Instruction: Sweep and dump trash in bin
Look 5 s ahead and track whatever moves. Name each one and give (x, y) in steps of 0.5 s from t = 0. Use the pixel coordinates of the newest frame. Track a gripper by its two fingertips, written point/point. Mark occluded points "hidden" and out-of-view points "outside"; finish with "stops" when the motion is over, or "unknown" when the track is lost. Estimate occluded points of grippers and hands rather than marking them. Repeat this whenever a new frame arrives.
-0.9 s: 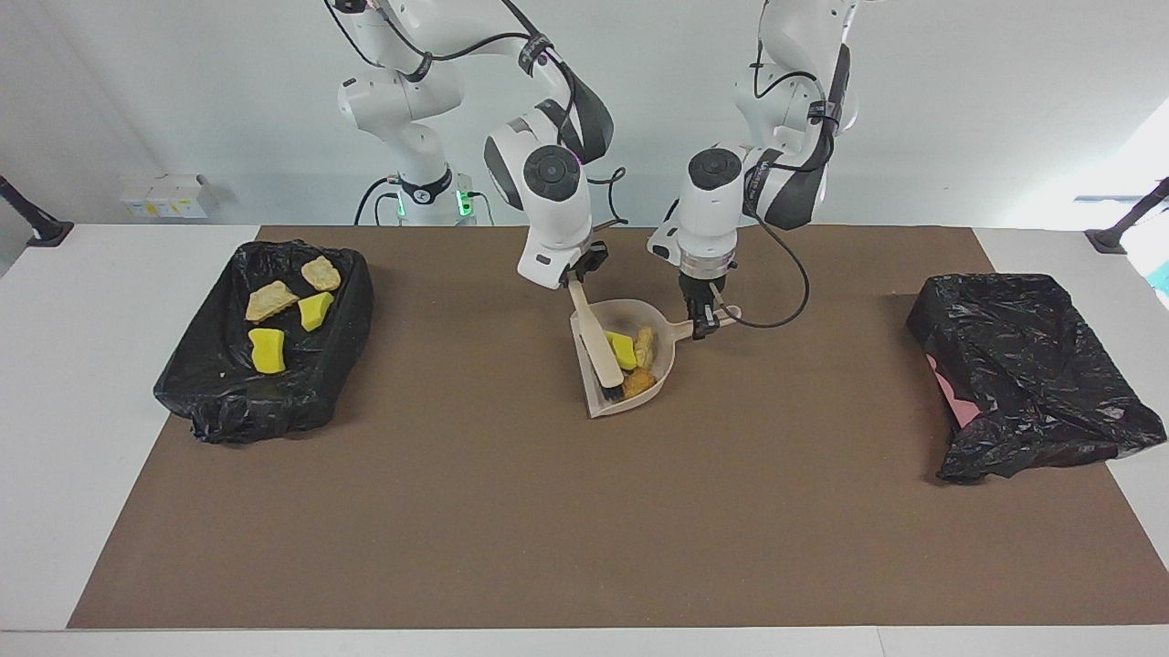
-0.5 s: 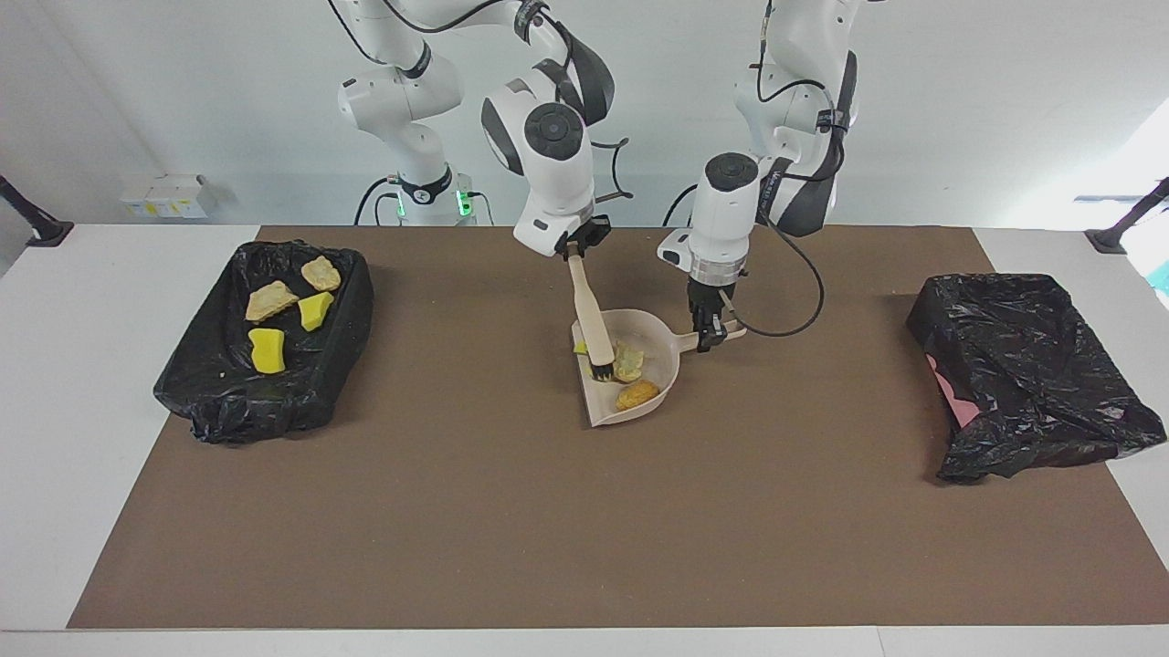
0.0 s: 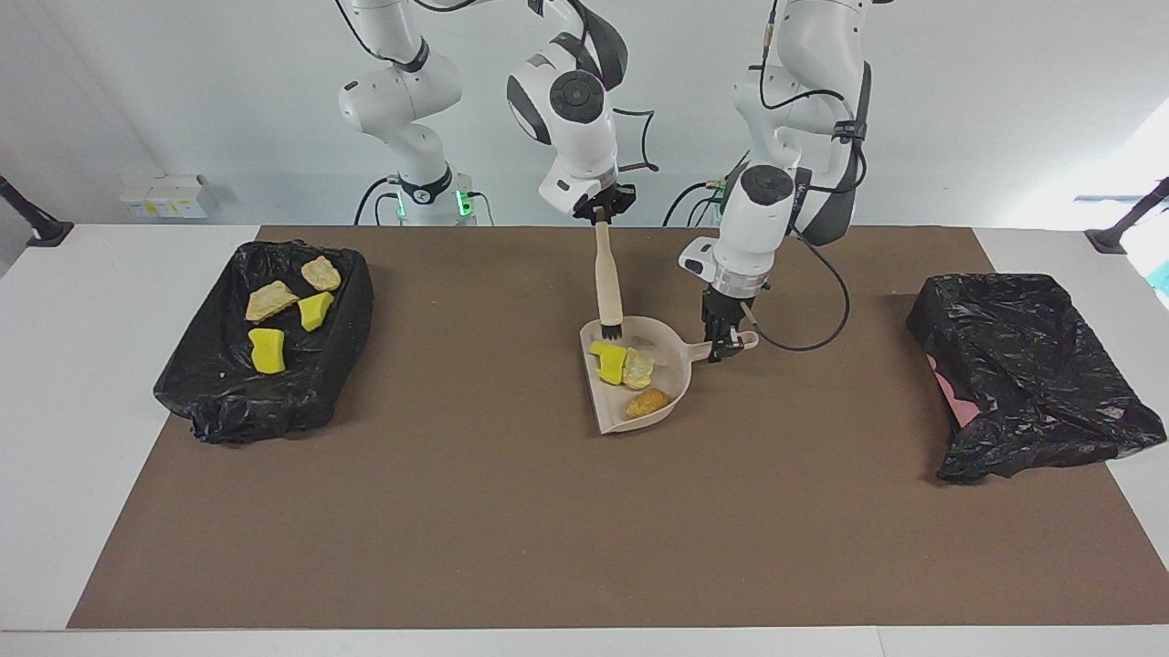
wooden hand brush: (606, 279) (610, 246) stops
beige dustpan: (641, 372) (705, 379) (795, 357) (891, 336) (997, 320) (1070, 317) (1098, 326) (1121, 320) (1110, 308) (1008, 317) (883, 345)
yellow sponge piece: (608, 361) (674, 365) (766, 340) (862, 317) (959, 303) (1020, 304) (999, 329) (1012, 332) (1014, 332) hidden (1014, 332)
pale bread piece: (637, 369) (705, 376) (799, 354) (898, 332) (1000, 313) (1062, 311) (1028, 347) (988, 355) (985, 356) hidden (985, 356)
orange-brown nugget: (645, 403) (710, 416) (808, 397) (912, 376) (1025, 356) (1096, 350) (1065, 378) (1011, 383) (1006, 383) hidden (1006, 383)
robot's left gripper: (710, 350)/(716, 362) (776, 361)/(782, 374) (879, 341)/(887, 357) (983, 313)/(993, 328) (1083, 278)/(1097, 291) (1163, 256)/outside outside outside outside (1081, 237)/(1100, 249) (931, 266)/(950, 275)
robot's right gripper: (596, 221)/(609, 220) (605, 197)/(617, 196) (605, 199)/(617, 198) (607, 205)/(620, 203) (595, 219)/(631, 218) (546, 227)/(592, 230) (429, 236)/(482, 232) (340, 214)/(404, 221) (307, 211)/(372, 221) stops

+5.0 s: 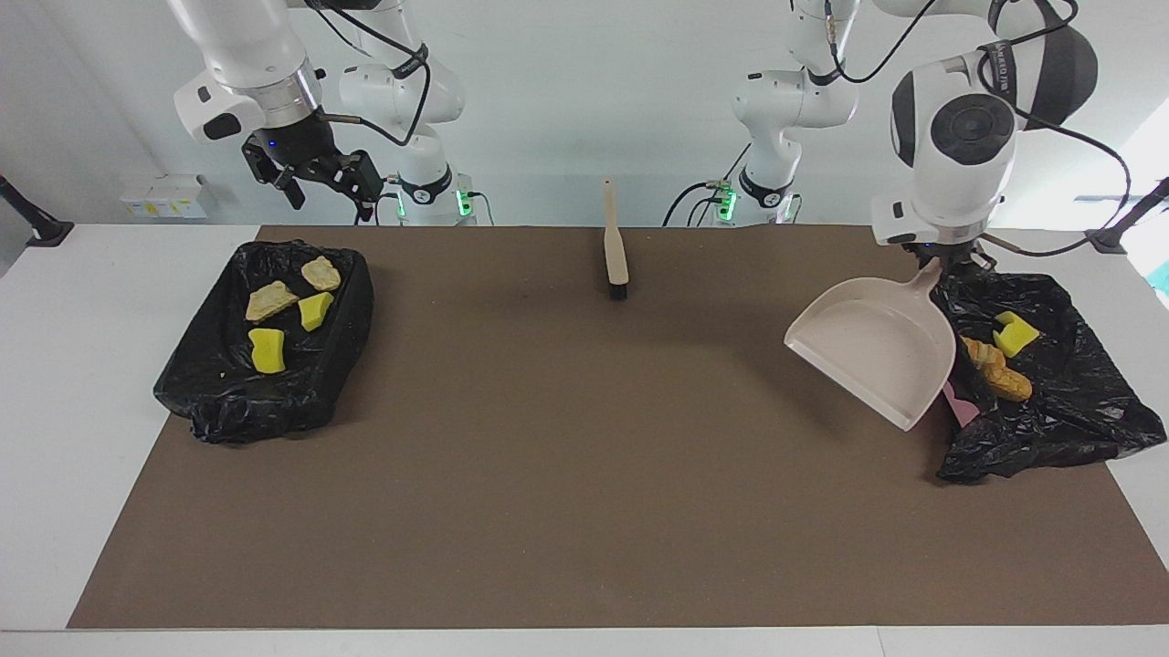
beige dustpan: (877, 347) (764, 361) (667, 387) (606, 411) stops
robot's left gripper: (924, 267)/(942, 277) (794, 280)/(812, 287) (677, 312)/(694, 316) (611, 343)/(627, 345) (625, 346)/(674, 350) (733, 377)/(785, 372) (827, 377)/(885, 376) (896, 339)/(956, 339) (909, 271)/(970, 270) (909, 243)/(971, 243) (907, 234)/(968, 233)

